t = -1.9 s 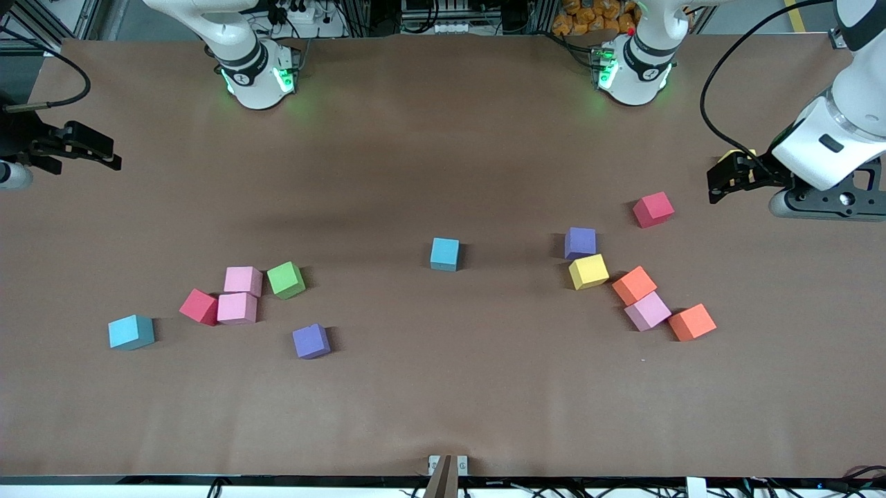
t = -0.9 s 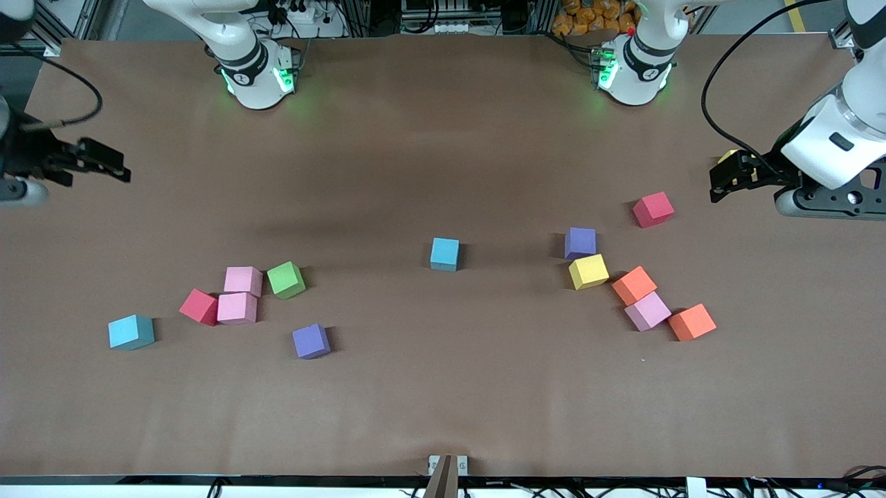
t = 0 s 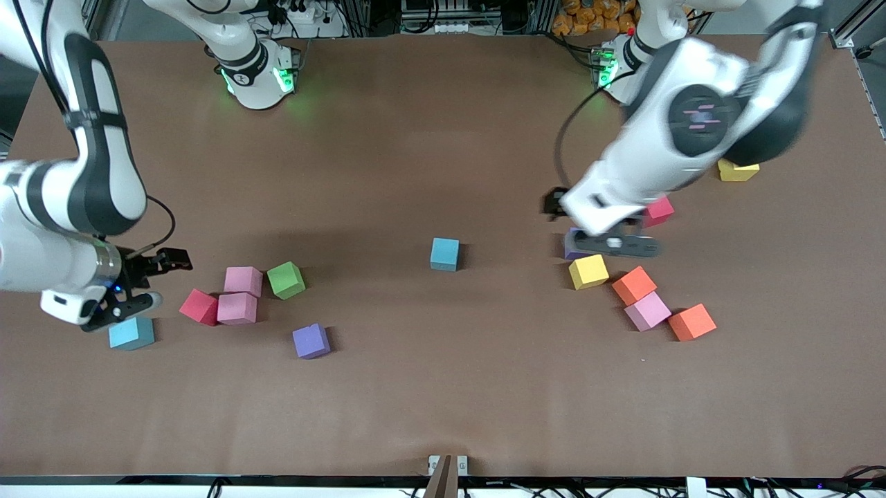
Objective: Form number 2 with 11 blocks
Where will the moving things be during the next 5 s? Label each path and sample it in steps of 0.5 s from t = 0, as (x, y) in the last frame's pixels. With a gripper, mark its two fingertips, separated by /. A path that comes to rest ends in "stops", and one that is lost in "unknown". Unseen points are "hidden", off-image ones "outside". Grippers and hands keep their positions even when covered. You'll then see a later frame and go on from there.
light blue cube: (444, 253) hidden hidden hidden hidden (444, 253) (440, 248) hidden hidden hidden (445, 137)
red cube: (199, 307) (199, 307) (199, 307) (199, 307) (200, 309) (199, 314) (194, 314) (208, 304) (224, 295) (247, 286) (279, 270)
robot's left gripper: (550, 218)/(598, 224) (468, 234)/(510, 240) (438, 245)/(476, 250) (427, 247)/(464, 252) (427, 252)/(463, 256) (431, 249)/(455, 252) (424, 244)/(445, 245) (414, 215)/(436, 213) (411, 171)/(432, 171) (424, 138)/(444, 139) (434, 132)/(452, 132)
robot's right gripper: (149, 285)/(188, 267) (163, 313)/(191, 284) (186, 328)/(206, 295) (193, 322)/(213, 290) (199, 317)/(212, 297) (196, 319)/(208, 298) (186, 322)/(199, 300) (199, 310)/(213, 288) (213, 299)/(229, 279) (233, 288)/(250, 269) (266, 274)/(284, 256)

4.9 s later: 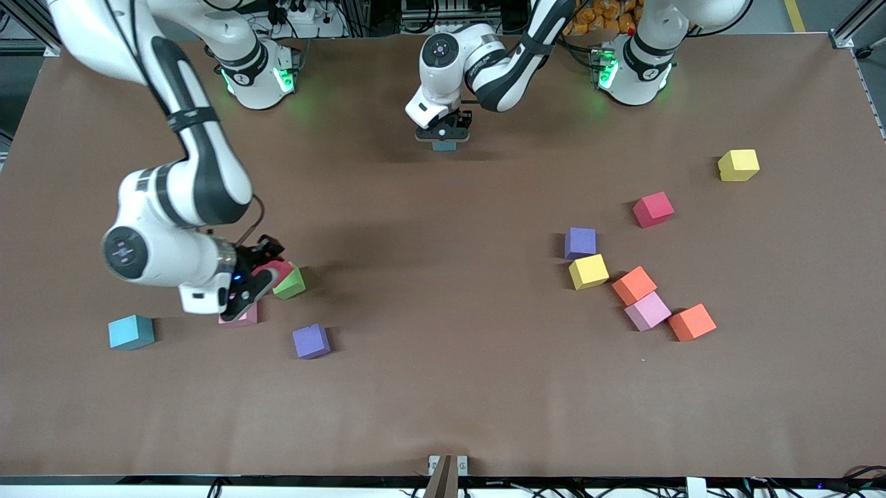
red cube: (275, 273) (306, 251) (325, 240) (352, 225) (375, 212) hidden hidden hidden (415, 152) (416, 147) (418, 142)
robot's left gripper: (433, 132)/(452, 132) (429, 132)/(456, 132) (418, 126)/(452, 127) (437, 129)/(473, 132) (501, 180)/(540, 180) (535, 214)/(573, 216) (555, 238)/(594, 242) (558, 243)/(595, 246) (563, 244)/(600, 247) (569, 243)/(596, 245) (571, 234)/(593, 235)
robot's right gripper: (262, 276)/(280, 259) (294, 248)/(315, 235) (322, 231)/(344, 222) (336, 227)/(358, 221) (381, 208)/(403, 201) (375, 212)/(388, 194) (390, 187)/(396, 167) (405, 168)/(408, 149) (411, 159)/(413, 141) (414, 153)/(417, 135) (417, 150)/(420, 133)

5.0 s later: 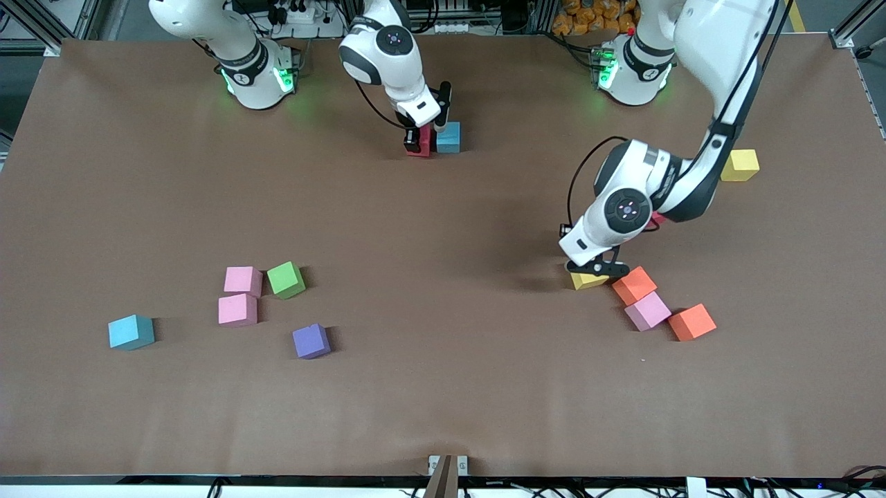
purple cube: hidden hidden hidden (496, 173) (498, 164) (488, 158) (479, 152) (472, 147) (472, 143) stops
robot's left gripper: (572, 237)/(594, 239) (549, 206)/(570, 202) (506, 188)/(523, 175) (491, 176)/(500, 159) (495, 170)/(502, 152) (486, 162)/(489, 144) (484, 161)/(485, 142) (470, 154)/(470, 136) (470, 153)/(470, 135) stops
robot's right gripper: (417, 151)/(420, 133) (420, 149)/(423, 132) (423, 149)/(426, 132) (423, 150)/(428, 124) (427, 151)/(433, 124) (420, 146)/(426, 116) (371, 183)/(387, 151) (298, 244)/(328, 215) (277, 259)/(311, 236) (265, 279)/(301, 260) (267, 283)/(302, 268)

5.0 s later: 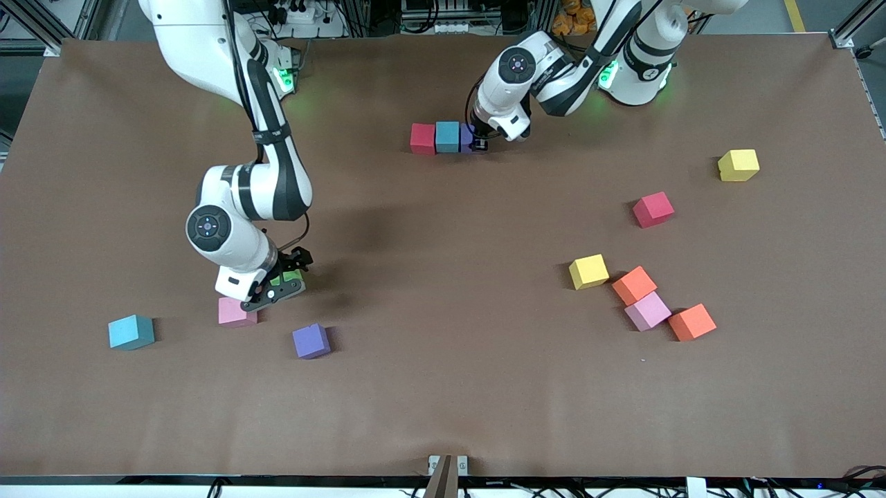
green cube: (287, 279) (287, 279) (287, 279) (305, 274) (324, 267) (360, 250) (410, 221) (446, 198) (460, 183) (466, 170) (468, 164)
robot's left gripper: (472, 147)/(472, 129) (472, 148)/(472, 123) (473, 149)/(474, 118) (474, 148)/(477, 116) (475, 152)/(479, 120) (498, 188)/(512, 154) (539, 225)/(569, 202) (568, 255)/(607, 245) (582, 262)/(622, 260) (583, 268)/(620, 263) (577, 274)/(612, 266)
robot's right gripper: (269, 283)/(304, 268) (270, 293)/(305, 278) (271, 291)/(302, 277) (283, 290)/(304, 280) (309, 281)/(331, 271) (347, 259)/(370, 252) (406, 221)/(429, 219) (440, 195)/(462, 196) (449, 183)/(471, 184) (455, 170)/(476, 171) (459, 163)/(480, 165)

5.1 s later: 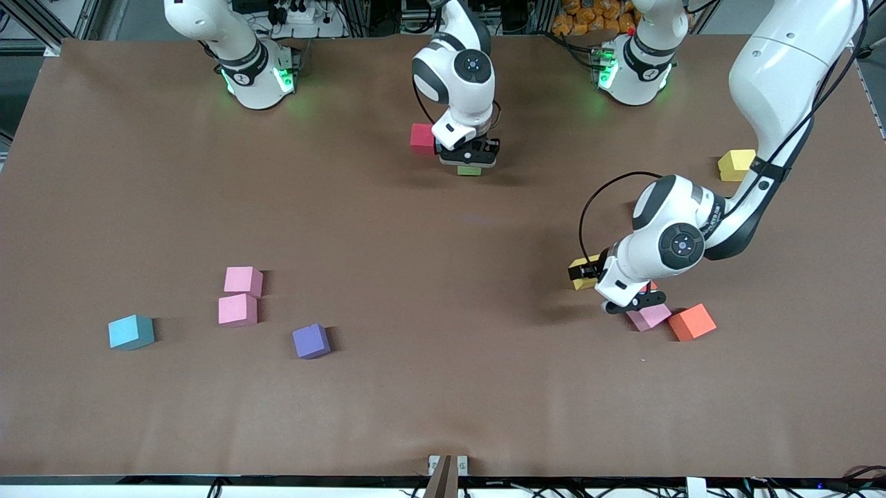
yellow cube: (588, 271) (588, 271) (586, 272) (586, 274) (565, 262) (536, 246) hidden hidden hidden hidden hidden
robot's left gripper: (576, 275)/(611, 267) (570, 275)/(605, 268) (571, 275)/(603, 269) (575, 275)/(597, 272) (569, 271)/(592, 270) (525, 248)/(548, 245) (486, 222)/(509, 218) (472, 207)/(493, 204) (463, 192)/(484, 189) (458, 183)/(478, 181) (459, 182)/(479, 181)
robot's right gripper: (459, 162)/(480, 163) (459, 160)/(479, 162) (458, 160)/(480, 163) (453, 159)/(485, 163) (442, 182)/(477, 183) (376, 249)/(414, 241) (297, 315)/(337, 302) (282, 348)/(320, 333) (287, 355)/(325, 341) stops

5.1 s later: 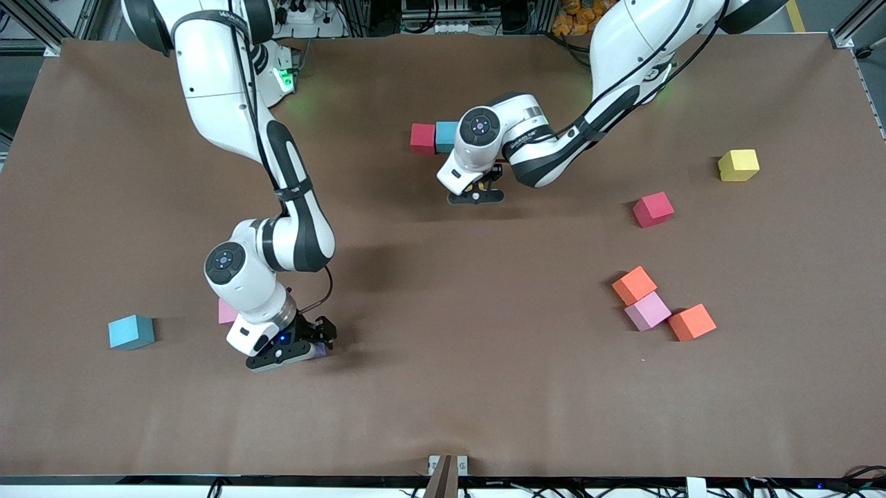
purple cube: (312, 342) (312, 341) (321, 333) (330, 325) (335, 321) hidden hidden (431, 205) (440, 190) (445, 181) (446, 180)
robot's left gripper: (459, 182)/(480, 181) (458, 179)/(479, 178) (458, 177)/(480, 176) (453, 179)/(487, 178) (450, 180)/(487, 178) (517, 224)/(555, 213) (596, 263)/(629, 246) (621, 277)/(654, 260) (619, 286)/(652, 270) (622, 292)/(655, 277) (618, 294)/(651, 279)
robot's right gripper: (291, 358)/(328, 347) (287, 358)/(324, 348) (293, 358)/(319, 349) (310, 350)/(331, 342) (333, 320)/(352, 311) (395, 261)/(411, 246) (426, 224)/(432, 206) (439, 211)/(440, 194) (449, 194)/(449, 178) (453, 188)/(454, 171) (454, 187)/(454, 170)

